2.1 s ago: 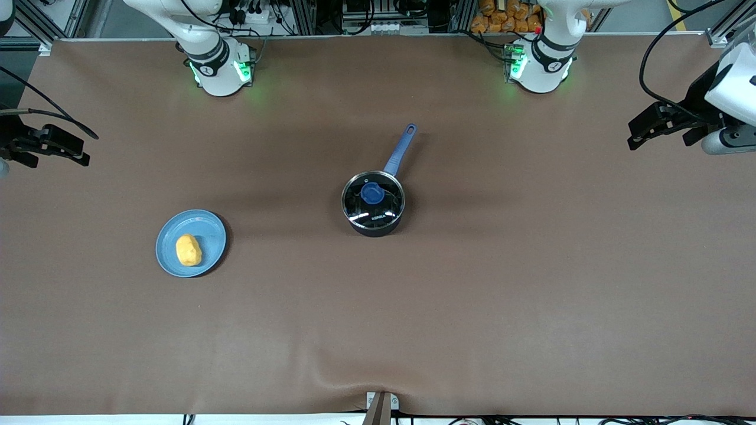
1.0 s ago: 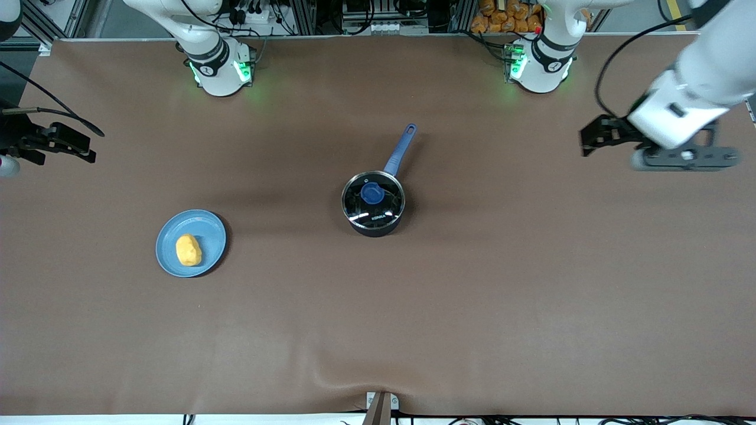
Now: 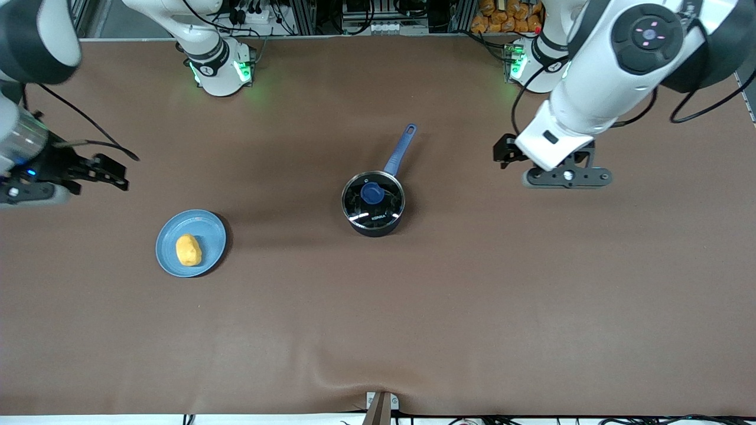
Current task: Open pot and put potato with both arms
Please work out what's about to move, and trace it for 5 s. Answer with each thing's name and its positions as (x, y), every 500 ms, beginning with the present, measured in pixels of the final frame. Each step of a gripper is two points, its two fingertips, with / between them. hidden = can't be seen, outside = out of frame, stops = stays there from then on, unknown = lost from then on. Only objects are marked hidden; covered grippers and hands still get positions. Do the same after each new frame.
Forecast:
yellow potato: (189, 250) (189, 250) (189, 250) (189, 250) (189, 250) (189, 250) (189, 250) (185, 250) (175, 250) (164, 250) (117, 213)
robot's left gripper: (502, 165)/(548, 165) (459, 181)/(502, 178) (416, 183)/(456, 174) (386, 189)/(421, 174) (367, 188)/(398, 170) (358, 195)/(386, 176) (355, 200)/(382, 181) (356, 203)/(381, 183) (357, 203)/(382, 184) (361, 202)/(380, 188) (363, 202)/(378, 189)
robot's right gripper: (83, 191)/(127, 187) (100, 213)/(141, 210) (108, 227)/(146, 224) (129, 248)/(164, 245) (150, 260)/(183, 253) (172, 257)/(203, 249) (161, 256)/(191, 248) (170, 253)/(199, 244) (180, 251)/(200, 245) (161, 248)/(179, 243) (113, 210)/(135, 204)

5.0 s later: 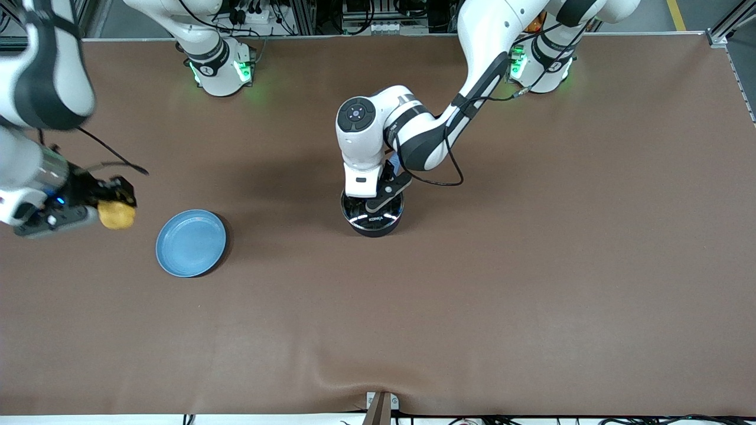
yellow potato: (116, 211) (73, 175) (91, 175) (180, 185) (269, 195) (354, 204) (362, 204) (371, 204) stops
glass lid with blue knob: (373, 199) (387, 195) (444, 199) (484, 210) (524, 222) (561, 233) stops
robot's left gripper: (363, 202)/(378, 189) (374, 192)/(392, 179) (435, 197)/(457, 186) (520, 211)/(545, 204) (559, 232)/(583, 229) (556, 230)/(577, 228) (557, 230)/(577, 229) (553, 230)/(574, 229) (564, 245)/(597, 244) (605, 245)/(645, 242) (642, 225)/(689, 221)
robot's right gripper: (111, 209)/(133, 202) (70, 170)/(94, 164) (89, 170)/(114, 165) (205, 175)/(229, 172) (307, 199)/(328, 196) (344, 203)/(363, 200) (359, 197)/(376, 195) (364, 199)/(382, 197) (361, 201)/(383, 199) (356, 202)/(381, 201) (300, 177)/(331, 175)

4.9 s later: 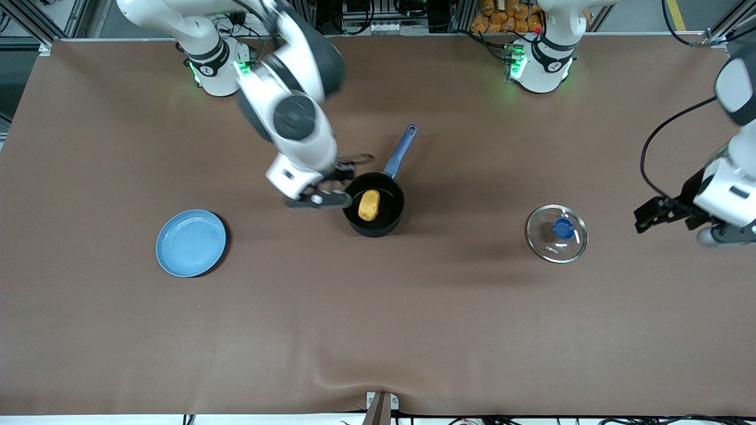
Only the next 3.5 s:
robot's left gripper: (640, 230)/(686, 226) (636, 184)/(686, 181) (631, 165)/(680, 162) (630, 161)/(679, 157) (630, 159)/(680, 155) (639, 155)/(690, 151) (643, 149)/(694, 144) (645, 144)/(696, 139)
robot's right gripper: (311, 182)/(341, 180) (189, 143)/(225, 139) (57, 147)/(90, 140) (57, 152)/(90, 147) (51, 158)/(90, 153) (38, 168)/(88, 163) (43, 166)/(91, 165) (46, 161)/(93, 160)

